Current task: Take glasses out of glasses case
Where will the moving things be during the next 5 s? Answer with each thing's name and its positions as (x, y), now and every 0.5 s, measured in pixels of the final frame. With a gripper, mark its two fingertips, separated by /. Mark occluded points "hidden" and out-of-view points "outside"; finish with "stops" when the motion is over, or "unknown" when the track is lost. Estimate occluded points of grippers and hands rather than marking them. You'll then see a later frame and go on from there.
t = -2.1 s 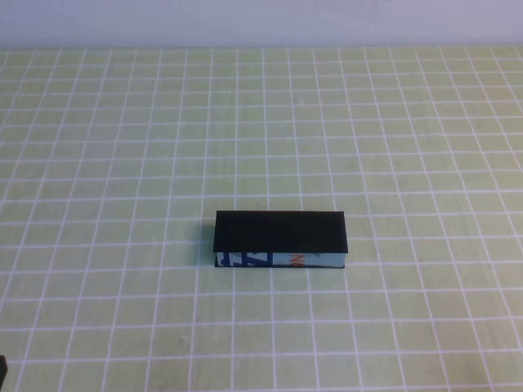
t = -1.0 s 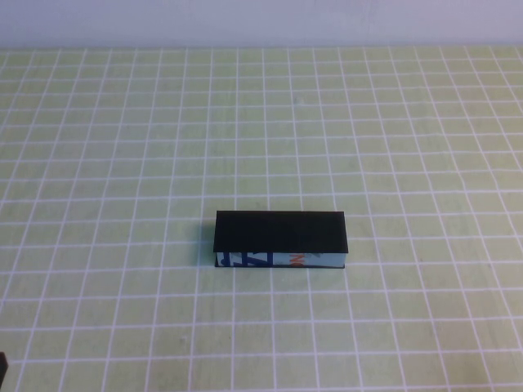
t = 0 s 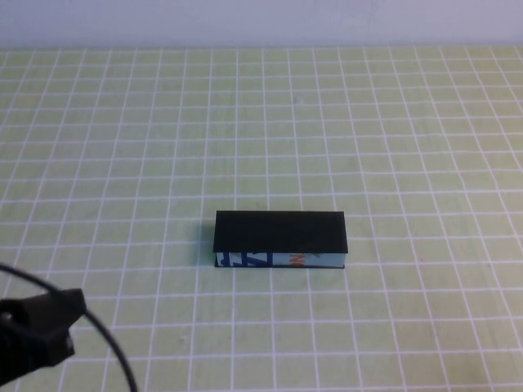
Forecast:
robot's left gripper: (78, 306)/(78, 306) (147, 189)/(147, 189) (213, 176)/(213, 176) (234, 204)/(234, 204) (234, 204)/(234, 204) (233, 206)/(233, 206) stops
robot's right gripper: outside outside outside outside outside outside (418, 229)/(418, 229) (293, 276)/(293, 275) (273, 269)/(278, 241) (274, 269)/(276, 242) (273, 264)/(274, 243)

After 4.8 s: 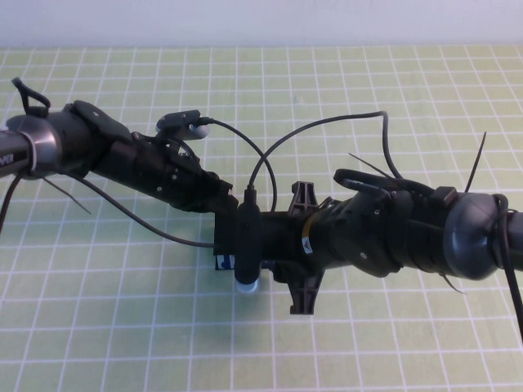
robot's left gripper: (235, 209)/(235, 209) (236, 210)/(236, 210) (236, 207)/(236, 207) (202, 141)/(202, 141) (222, 223)/(222, 223) (226, 224)/(226, 224) (222, 219)/(222, 219) (229, 230)/(229, 230) stops
robot's right gripper: (274, 266)/(275, 244) (276, 255)/(276, 241) (274, 235)/(274, 233) (269, 217)/(269, 215) (269, 216)/(269, 215) (269, 215)/(269, 214) (269, 216)/(269, 215) (269, 217)/(269, 215) (266, 216)/(269, 212) (288, 253)/(288, 253) (301, 193)/(301, 193)

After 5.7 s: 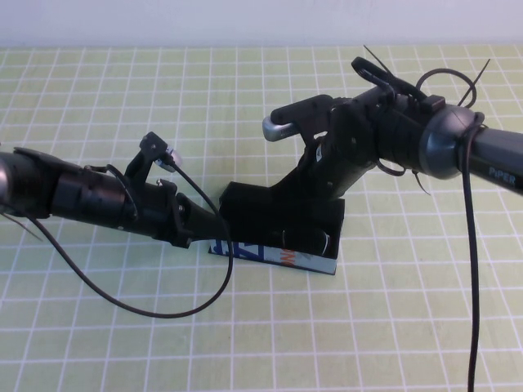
black glasses case with printed side: (278, 229) (282, 219) (282, 219) (282, 219) (282, 219) (282, 219) (282, 219) (282, 219) (282, 219) (280, 218) (278, 218)
black-framed glasses: (279, 239) (278, 242) (278, 242) (278, 242) (278, 242) (278, 241) (278, 239) (277, 239) (277, 238) (323, 217) (369, 195)
robot's left gripper: (228, 231)/(228, 231) (229, 230)/(229, 230) (225, 186)/(225, 186) (225, 187)/(225, 187) (224, 189)/(224, 189) (224, 190)/(224, 190) (224, 190)/(224, 190) (224, 190)/(224, 190) (225, 192)/(225, 192) (226, 191)/(226, 191) (216, 141)/(216, 141)
robot's right gripper: (303, 198)/(303, 198) (300, 193)/(300, 193) (271, 224)/(278, 217) (270, 238)/(280, 221) (268, 240)/(277, 222) (272, 242)/(280, 224) (274, 237)/(278, 228) (272, 237)/(276, 229) (272, 236)/(274, 233) (263, 199)/(264, 198) (278, 132)/(279, 131)

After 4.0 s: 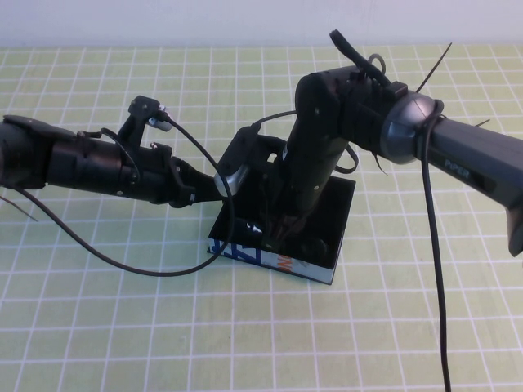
black-framed glasses: (277, 238) (323, 217) (369, 195) (415, 173) (405, 237) (396, 289) stops
robot's left gripper: (225, 192)/(225, 192) (226, 191)/(226, 191) (216, 141)/(216, 141) (210, 137)/(210, 137) (210, 138)/(210, 138) (208, 144)/(208, 144) (214, 118)/(214, 118) (158, 75)/(158, 75) (60, 205)/(60, 205) (4, 310)/(4, 310) outside
robot's right gripper: (272, 236)/(274, 233) (263, 199)/(264, 198) (278, 132)/(279, 131) (407, 162)/(409, 161) (406, 261)/(408, 261) (390, 274)/(402, 275) (412, 269)/(422, 270) outside outside outside outside

